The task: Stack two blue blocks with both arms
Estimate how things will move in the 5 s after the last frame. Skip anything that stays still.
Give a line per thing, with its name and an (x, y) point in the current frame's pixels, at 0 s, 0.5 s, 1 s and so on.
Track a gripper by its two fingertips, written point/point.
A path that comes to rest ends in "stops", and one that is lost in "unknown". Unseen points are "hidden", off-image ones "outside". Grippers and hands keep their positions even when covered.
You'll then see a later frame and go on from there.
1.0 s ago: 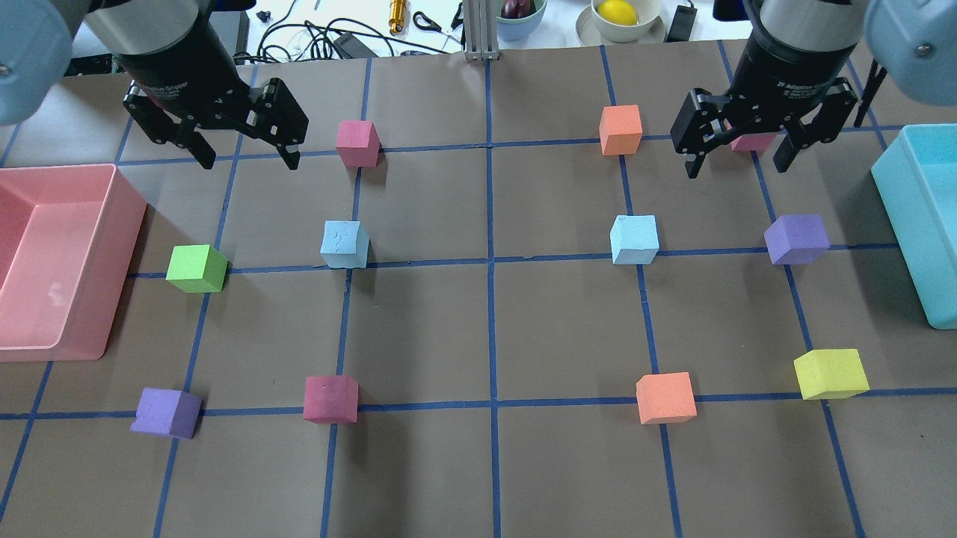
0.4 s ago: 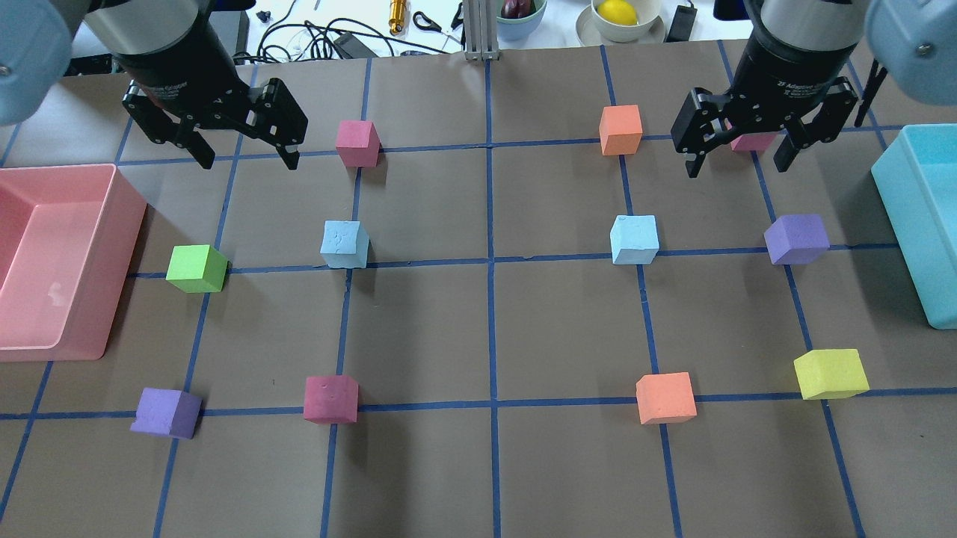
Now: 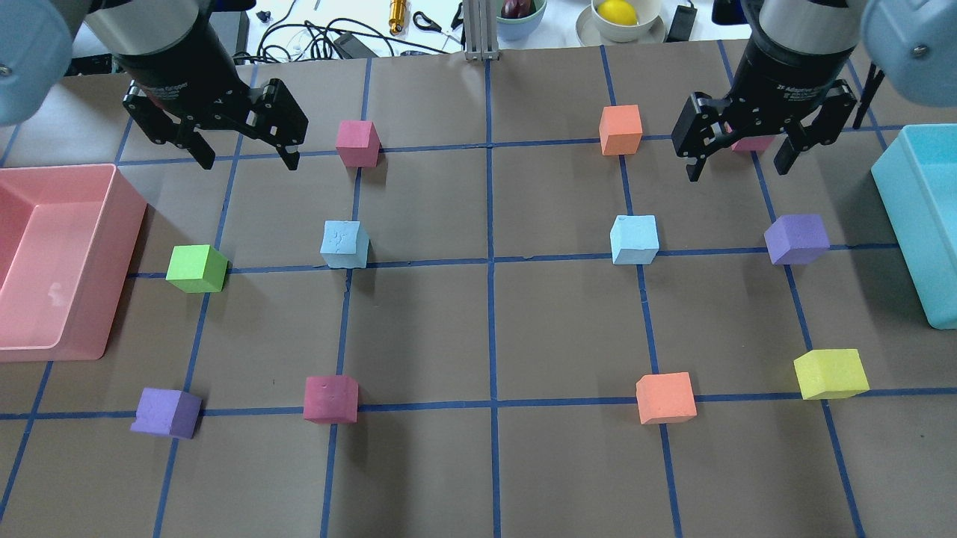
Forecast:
light blue block: (634, 239) (634, 239) (634, 239) (634, 239) (635, 240) (640, 242) (609, 189) (512, 151) (501, 165) (490, 179) (486, 184)
robot's left gripper: (216, 164)/(293, 164) (216, 164)/(293, 164) (216, 164)/(293, 164) (216, 164)/(294, 164) (217, 164)/(294, 164) (216, 164)/(294, 164) (216, 164)/(293, 164) (215, 166)/(293, 166) (224, 178)/(297, 178) (255, 177)/(320, 176) (287, 195)/(344, 195)
robot's right gripper: (695, 177)/(776, 171) (686, 202)/(760, 196) (653, 215)/(715, 211) (619, 221)/(673, 220) (609, 235)/(660, 234) (624, 244)/(655, 243) (588, 171)/(621, 167) (499, 152)/(530, 150) (474, 174)/(503, 176) (474, 188)/(503, 191) (468, 173)/(518, 177)

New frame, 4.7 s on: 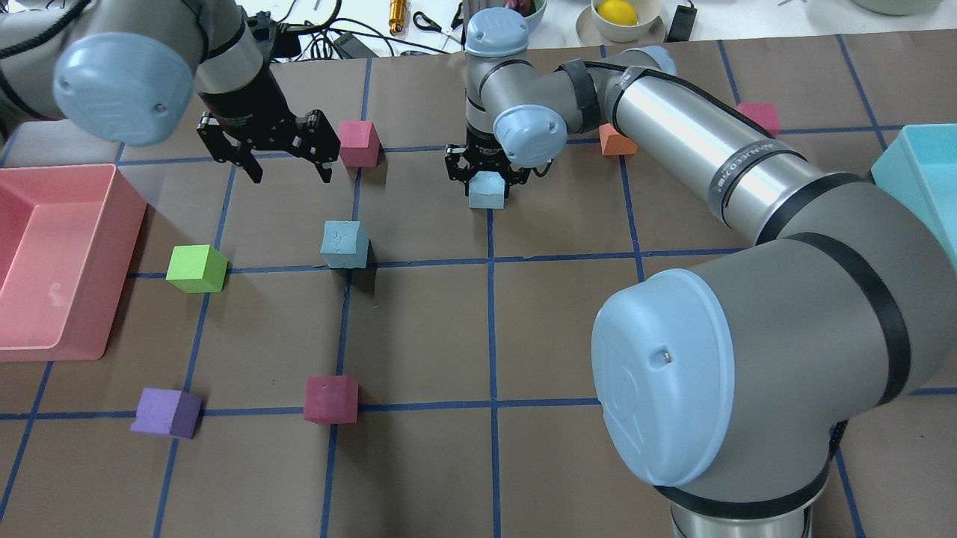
light blue block: (344, 244) (344, 244) (344, 244) (345, 238) (348, 227) (396, 190) (451, 149) (476, 154) (481, 159) (486, 163) (487, 164)
robot's left gripper: (269, 181)/(331, 180) (295, 206)/(350, 205) (308, 231)/(360, 230) (321, 252)/(369, 252) (333, 231)/(362, 231) (381, 181)/(407, 179) (436, 150)/(463, 149) (460, 156)/(487, 157) (472, 168)/(498, 169) (472, 170)/(501, 172) (455, 144)/(507, 147)
robot's right gripper: (471, 189)/(507, 192) (478, 158)/(530, 163) (559, 126)/(622, 133) (621, 182)/(695, 186) (635, 191)/(709, 197) (658, 182)/(734, 190) (663, 180)/(740, 187) stops

